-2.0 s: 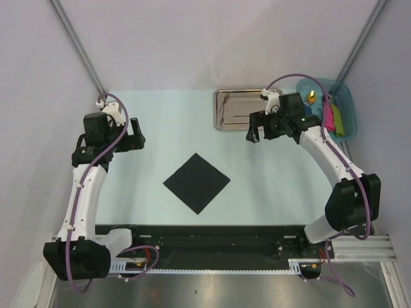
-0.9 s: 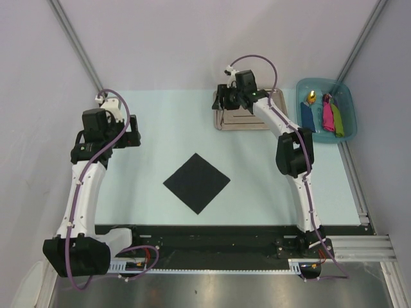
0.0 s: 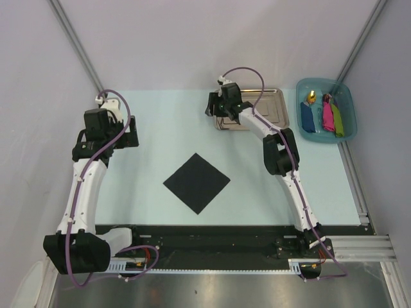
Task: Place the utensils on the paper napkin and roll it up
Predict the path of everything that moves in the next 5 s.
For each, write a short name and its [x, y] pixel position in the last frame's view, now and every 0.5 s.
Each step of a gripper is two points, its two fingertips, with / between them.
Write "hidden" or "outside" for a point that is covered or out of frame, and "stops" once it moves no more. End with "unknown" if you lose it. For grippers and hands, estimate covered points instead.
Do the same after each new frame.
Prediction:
silver knife: [222, 112] [222, 112] [222, 112] [222, 112] [222, 112] [222, 112] [222, 112] [222, 112] [222, 111] [220, 102] [216, 137]
robot's left gripper: [112, 139]/[136, 137] [111, 140]/[135, 139] [111, 141]/[135, 140] [111, 142]/[135, 140] [111, 143]/[135, 141] [110, 142]/[134, 140] [110, 142]/[134, 141] [110, 142]/[134, 141] [112, 142]/[135, 140] [115, 135]/[138, 131] [136, 137]/[154, 137]
robot's right gripper: [207, 112]/[217, 113] [212, 113]/[222, 114] [213, 115]/[221, 116] [216, 115]/[222, 115] [219, 115]/[221, 116] [221, 116]/[223, 116] [221, 118]/[225, 117] [223, 118]/[225, 117] [223, 118]/[225, 118] [221, 107]/[223, 106] [217, 144]/[220, 143]

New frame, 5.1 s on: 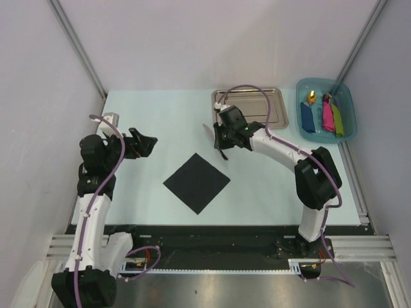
silver knife: [215, 142] [197, 148] [191, 148] [188, 151] [188, 153] [189, 156] [189, 157] [190, 157] [191, 159] [197, 166] [198, 170]
robot's left gripper: [138, 139]/[156, 138] [168, 145]/[176, 139] [179, 148]/[184, 143] [185, 149]/[187, 146] [188, 147]/[188, 147] [189, 151]/[189, 151] [189, 152]/[189, 152] [190, 152]/[190, 152] [188, 155]/[191, 152] [159, 149]/[168, 138] [149, 149]/[158, 138]
robot's right gripper: [216, 146]/[219, 145] [199, 152]/[201, 151] [192, 153]/[194, 152] [189, 156]/[192, 155] [189, 159]/[192, 157] [184, 159]/[190, 156] [187, 159]/[193, 157] [189, 160]/[192, 159] [190, 161]/[192, 160] [197, 166]/[198, 166] [198, 172]/[200, 172]

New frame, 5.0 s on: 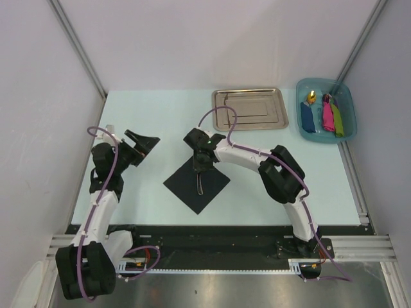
iridescent purple fork: [227, 110] [227, 110] [227, 110] [227, 110] [227, 110] [227, 110] [227, 110] [227, 111] [226, 112] [231, 83] [203, 75]
robot's left gripper: [149, 149]/[158, 138] [149, 150]/[158, 139] [148, 151]/[157, 139] [148, 151]/[156, 139] [146, 148]/[156, 137] [145, 144]/[155, 135] [146, 145]/[156, 135] [146, 145]/[156, 135] [145, 141]/[156, 132] [139, 113]/[151, 110] [145, 103]/[154, 116]
robot's right gripper: [198, 172]/[200, 172] [197, 172]/[198, 172] [197, 171]/[199, 171] [195, 170]/[200, 171] [194, 155]/[206, 154] [222, 101]/[234, 100] [224, 117]/[233, 116] [226, 119]/[234, 118] [230, 121]/[230, 121] [243, 90]/[243, 90] [215, 93]/[215, 93]

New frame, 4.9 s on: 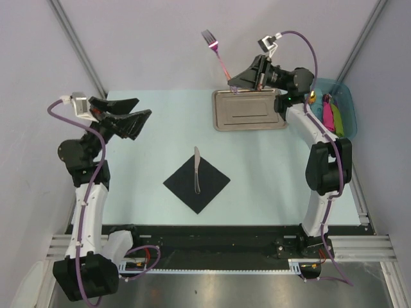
iridescent purple fork: [220, 60] [179, 101] [170, 120] [164, 132] [168, 125] [168, 120] [165, 122] hidden [177, 96] [183, 109] [180, 119]
robot's left gripper: [138, 99]/[149, 109] [160, 123]/[165, 146] [170, 119]/[172, 140] [171, 124]/[171, 131] [175, 121]/[175, 121] [170, 106]/[170, 106] [165, 117]/[165, 117] [165, 119]/[165, 119] [161, 124]/[172, 114] [157, 128]/[166, 121] [172, 126]/[177, 123]
robot's right gripper: [228, 82]/[228, 82] [198, 127]/[198, 127] [189, 147]/[189, 147] [186, 150]/[186, 150] [195, 130]/[188, 127] [190, 127]/[203, 110] [184, 147]/[194, 124] [177, 141]/[180, 133] [182, 124]/[182, 124] [192, 134]/[192, 134] [183, 142]/[183, 142]

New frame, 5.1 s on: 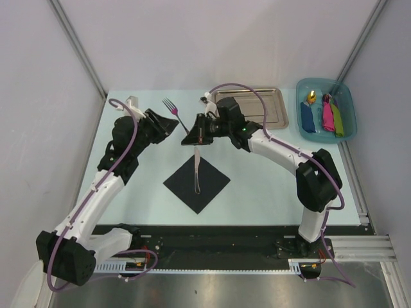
iridescent purple fork: [179, 120] [177, 126] [180, 126] [177, 127] [180, 148] [187, 165] [191, 169] stops
robot's left gripper: [172, 124]/[178, 121] [174, 124]/[177, 121] [175, 127]/[178, 124] [177, 127]/[179, 125] [180, 142]/[180, 142] [191, 168]/[191, 168] [193, 169]/[193, 169] [194, 169]/[194, 169] [193, 171]/[195, 171] [191, 168]/[198, 166] [181, 152]/[196, 165]
robot's right gripper: [182, 143]/[182, 143] [181, 147]/[181, 147] [183, 148]/[183, 148] [180, 149]/[180, 149] [183, 144]/[198, 142] [212, 141]/[227, 137] [213, 140]/[228, 136] [213, 141]/[228, 137] [214, 141]/[228, 138] [214, 141]/[228, 138] [216, 147]/[227, 145]

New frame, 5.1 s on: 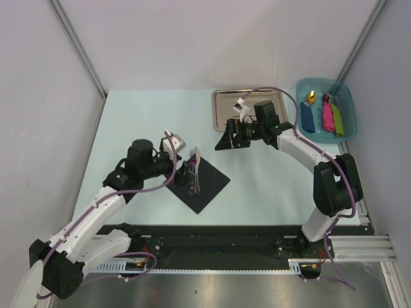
robot's left gripper: [183, 159]/[196, 175] [193, 206]/[192, 216] [198, 208]/[196, 216] [200, 209]/[198, 215] [199, 211]/[199, 211] [198, 208]/[198, 208] [199, 196]/[199, 196] [199, 188]/[199, 188] [200, 182]/[200, 182] stops
robot's right gripper: [216, 148]/[227, 147] [214, 152]/[225, 152] [213, 153]/[224, 154] [213, 154]/[223, 155] [213, 154]/[223, 155] [213, 159]/[223, 161] [214, 161]/[222, 163] [213, 169]/[219, 171] [208, 177]/[214, 180] [208, 184]/[212, 186] [208, 188]/[211, 190]

